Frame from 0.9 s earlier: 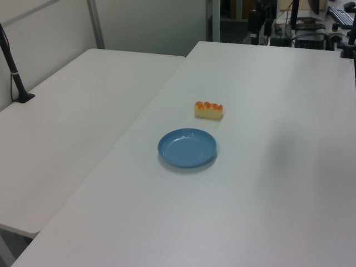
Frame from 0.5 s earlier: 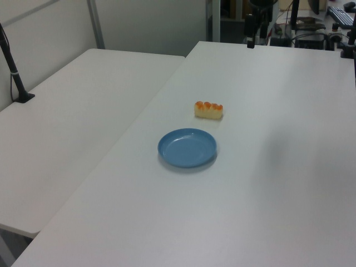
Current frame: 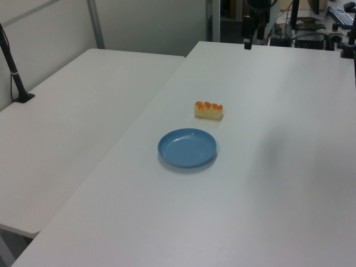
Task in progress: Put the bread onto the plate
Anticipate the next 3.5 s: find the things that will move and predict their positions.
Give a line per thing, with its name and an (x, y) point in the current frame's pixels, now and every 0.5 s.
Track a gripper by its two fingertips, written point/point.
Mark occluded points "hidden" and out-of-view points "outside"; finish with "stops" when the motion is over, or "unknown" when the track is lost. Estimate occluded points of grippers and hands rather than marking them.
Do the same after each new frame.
small bread loaf: (209, 110) (209, 110) (209, 110) (208, 109) (203, 102) (197, 114) (195, 136) (196, 142)
gripper: (259, 40)/(248, 50) (232, 63)/(220, 73) (217, 96)/(207, 109) (212, 107)/(207, 115) (207, 96)/(202, 101) (199, 117)/(195, 123) (198, 130)/(191, 139) (200, 114)/(188, 128)

